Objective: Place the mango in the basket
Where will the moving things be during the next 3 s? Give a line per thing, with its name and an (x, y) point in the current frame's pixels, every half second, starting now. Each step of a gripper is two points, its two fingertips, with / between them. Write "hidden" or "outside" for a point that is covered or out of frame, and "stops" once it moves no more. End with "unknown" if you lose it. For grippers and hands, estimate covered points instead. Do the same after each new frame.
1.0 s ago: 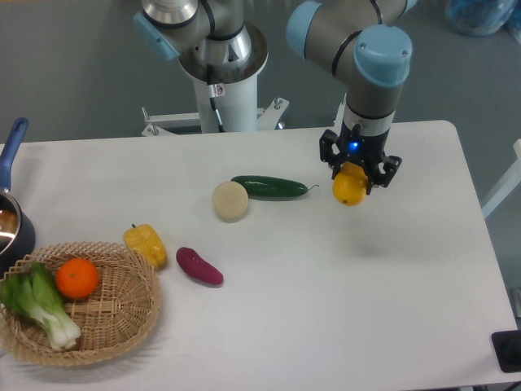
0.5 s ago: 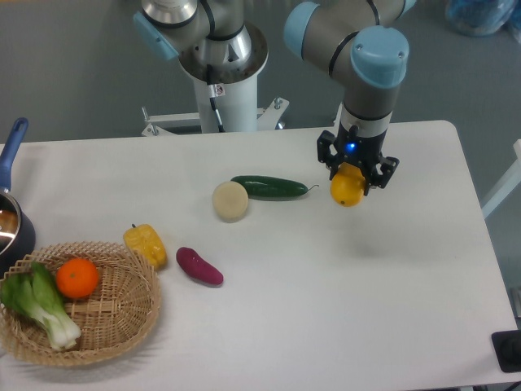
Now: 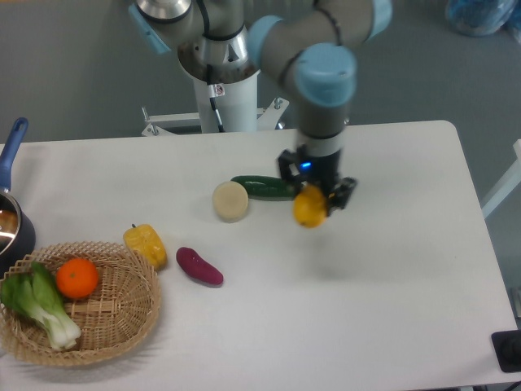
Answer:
yellow mango: (310, 206) (212, 246) (115, 286) (60, 305) (79, 305) stops
gripper: (330, 206)/(320, 202) (237, 244)/(225, 237) (133, 295)/(118, 283) (77, 326)/(54, 301) (70, 321)/(38, 288) (118, 296)/(77, 268) (277, 239)/(230, 224)

